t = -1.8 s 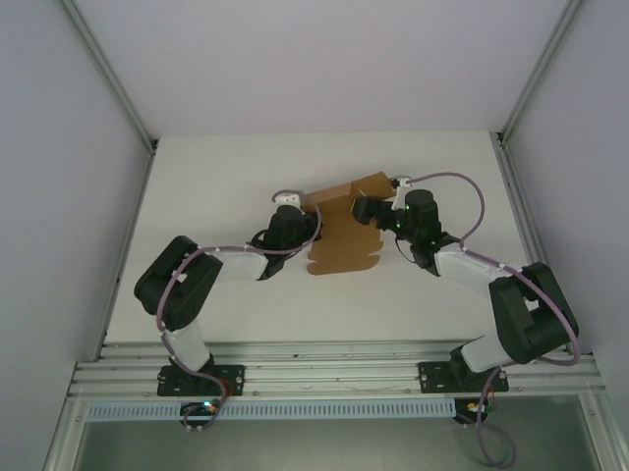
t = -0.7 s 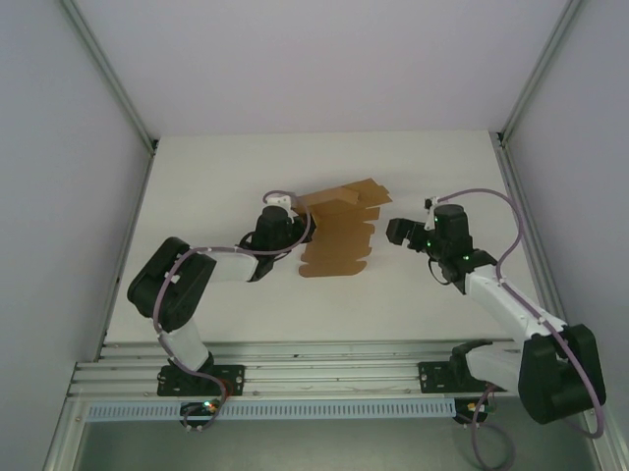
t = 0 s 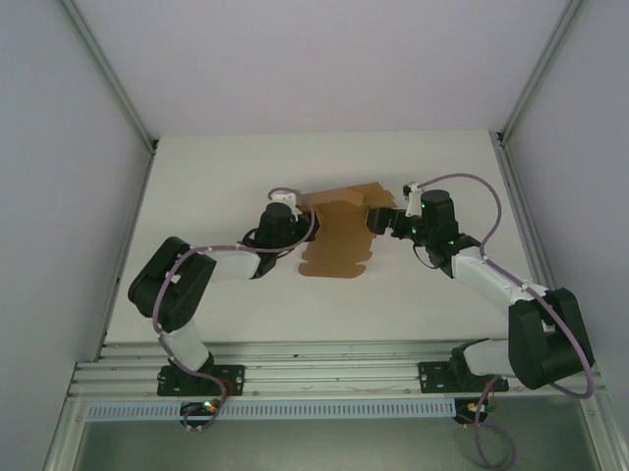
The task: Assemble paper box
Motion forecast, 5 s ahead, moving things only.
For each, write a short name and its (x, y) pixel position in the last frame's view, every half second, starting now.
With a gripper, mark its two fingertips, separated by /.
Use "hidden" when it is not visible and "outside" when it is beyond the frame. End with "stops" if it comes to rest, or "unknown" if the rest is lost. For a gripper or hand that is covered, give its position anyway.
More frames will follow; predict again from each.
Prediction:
brown cardboard box: (339, 229) (336, 229) (335, 227) (335, 231) (335, 235) (330, 239) (326, 240) (324, 235) (326, 233) (329, 232) (330, 230)
robot's left gripper: (318, 215)/(319, 215) (311, 218)/(311, 217) (311, 216)/(311, 216) (312, 218)/(312, 218) (316, 218)/(316, 218) (314, 218)/(315, 217) (306, 222)/(307, 222) (301, 217)/(302, 217) stops
robot's right gripper: (369, 212)/(397, 212) (357, 211)/(389, 210) (375, 209)/(409, 205) (410, 190)/(443, 190) (391, 189)/(419, 185) (361, 217)/(383, 208) (348, 219)/(367, 211) (351, 223)/(368, 214) (356, 218)/(363, 215) (370, 208)/(370, 208) (374, 201)/(374, 201)

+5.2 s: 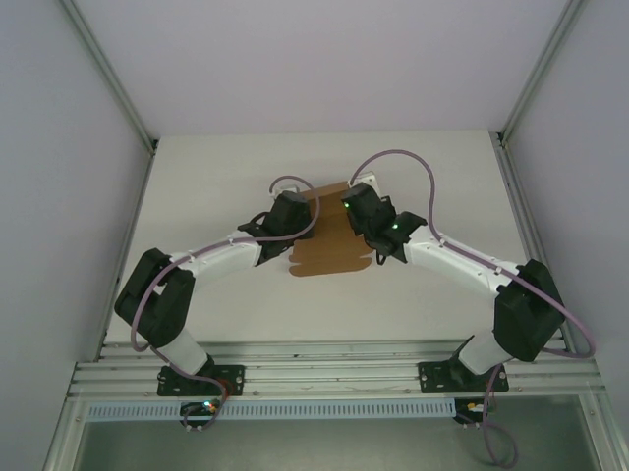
brown cardboard box: (330, 230) (326, 229) (329, 227) (328, 228) (326, 229) (330, 223) (335, 216) (333, 207) (338, 201) (334, 213) (333, 220)
robot's left gripper: (303, 217)/(304, 217) (300, 214)/(301, 213) (301, 215)/(301, 215) (302, 213)/(302, 213) (303, 214)/(303, 214) (302, 213)/(302, 213) (302, 210)/(303, 210) (299, 205)/(299, 205) (300, 203)/(300, 203) (298, 215)/(299, 215) (301, 212)/(302, 212)
robot's right gripper: (369, 203)/(370, 203) (344, 217)/(365, 206) (410, 187)/(449, 184) (367, 212)/(387, 201) (345, 216)/(361, 202) (343, 202)/(352, 194) (351, 186)/(352, 185) (357, 172)/(357, 171) (352, 167)/(352, 167) (348, 193)/(357, 190) (339, 195)/(369, 183)

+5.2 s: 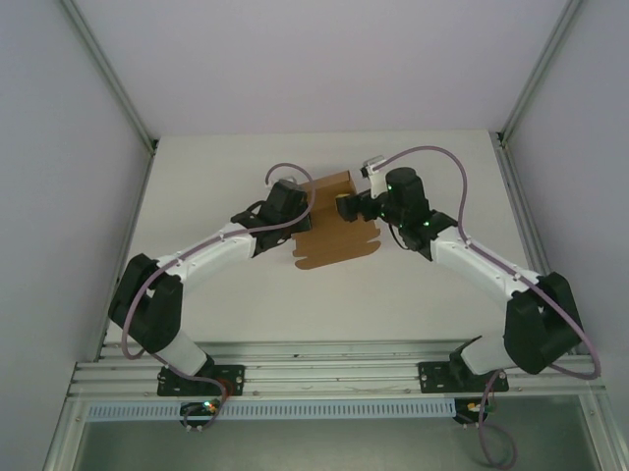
brown cardboard box: (332, 221) (335, 221) (320, 224) (314, 223) (321, 219) (320, 230) (312, 249) (310, 261) (319, 258) (329, 249) (342, 230)
robot's left gripper: (302, 212)/(302, 212) (304, 213)/(305, 213) (291, 210)/(292, 210) (282, 214)/(283, 214) (295, 217)/(296, 217) (303, 208)/(304, 208) (307, 221)/(308, 221) (310, 238)/(310, 239) (314, 230)/(317, 244) (319, 234)/(319, 235) (312, 198)/(312, 198)
robot's right gripper: (341, 194)/(373, 180) (353, 189)/(366, 184) (350, 191)/(352, 190) (346, 193)/(347, 193) (353, 197)/(360, 195) (333, 203)/(364, 187) (414, 199)/(451, 202) (417, 215)/(453, 220) (416, 222)/(451, 227) (414, 224)/(448, 228) (385, 231)/(416, 233)

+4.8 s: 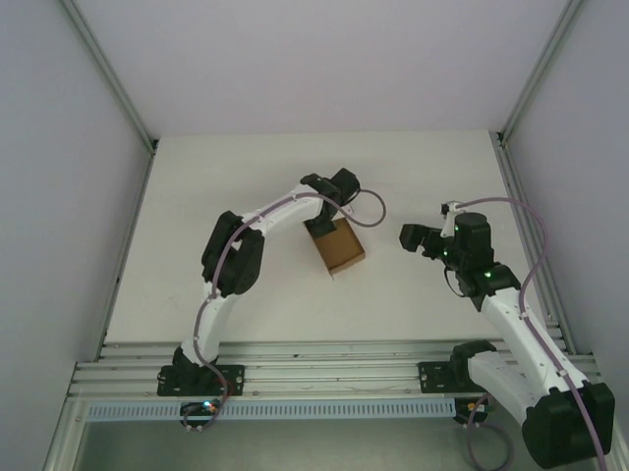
brown cardboard box: (335, 243) (352, 209) (353, 202) (353, 202) (351, 204) (350, 206) stops
robot's left gripper: (314, 221)/(314, 221) (316, 188)/(316, 188) (318, 192)/(318, 192) (320, 190)/(320, 190) (318, 193)/(319, 193) (307, 195)/(334, 198) (283, 183)/(313, 184) (310, 180)/(323, 182) (319, 177)/(319, 177) (318, 172)/(318, 172) (310, 176)/(323, 178)
robot's right gripper: (407, 226)/(439, 231) (372, 210)/(398, 212) (365, 190)/(382, 191) (370, 184)/(384, 185) (379, 181)/(380, 181) (377, 182)/(378, 182) (379, 181)/(380, 181) (379, 181)/(380, 181) (379, 181)/(380, 181) (379, 188)/(380, 188) (378, 191)/(379, 191)

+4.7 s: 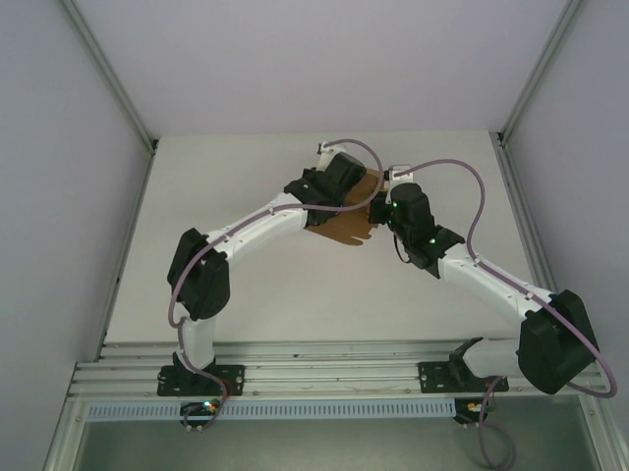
brown cardboard box: (347, 202) (344, 205) (343, 213) (347, 236) (340, 257) (338, 262) (338, 262) (339, 262) (343, 242) (347, 225) (350, 209)
robot's left gripper: (317, 171)/(317, 171) (304, 176)/(321, 179) (300, 175)/(337, 182) (264, 180)/(302, 181) (263, 193)/(299, 194) (260, 196)/(296, 196) (255, 195)/(291, 194) (263, 199)/(298, 200) (263, 202)/(298, 203) (280, 188)/(311, 192) (295, 177)/(323, 180)
robot's right gripper: (378, 188)/(379, 188) (378, 191)/(379, 191) (376, 188)/(377, 188) (382, 232)/(383, 232) (366, 264)/(372, 266) (359, 239)/(393, 245) (369, 217)/(401, 213) (366, 265)/(383, 268) (371, 249)/(371, 249) (381, 185)/(382, 185) (386, 178)/(386, 178)

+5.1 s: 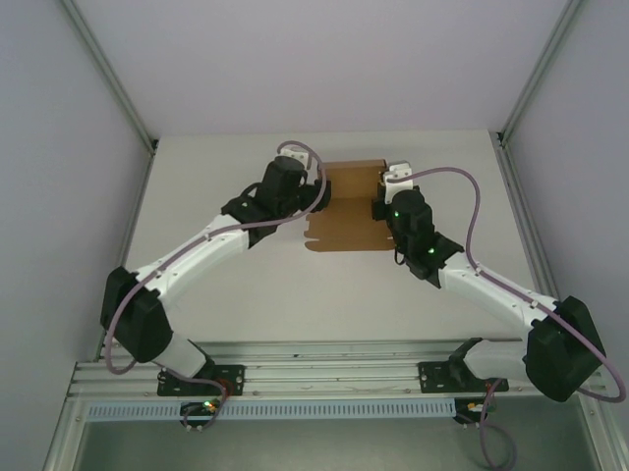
brown cardboard box: (351, 206) (348, 203) (346, 199) (348, 197) (350, 197) (349, 198) (349, 198) (351, 194) (351, 189) (348, 196) (344, 209)
robot's left gripper: (297, 180)/(324, 182) (310, 176)/(324, 176) (312, 175)/(317, 175) (315, 172)/(316, 172) (312, 175)/(313, 175) (312, 173)/(314, 173) (313, 174)/(314, 174) (316, 175)/(317, 175) (316, 169)/(317, 169) (314, 172)/(315, 172) (316, 187)/(317, 187)
robot's right gripper: (387, 177)/(387, 177) (385, 174)/(385, 174) (383, 177)/(383, 177) (385, 167)/(385, 167) (377, 168)/(388, 167) (370, 171)/(397, 166) (372, 177)/(391, 173) (374, 171)/(385, 169) (378, 161)/(382, 161) (369, 173)/(397, 168) (381, 162)/(414, 157)

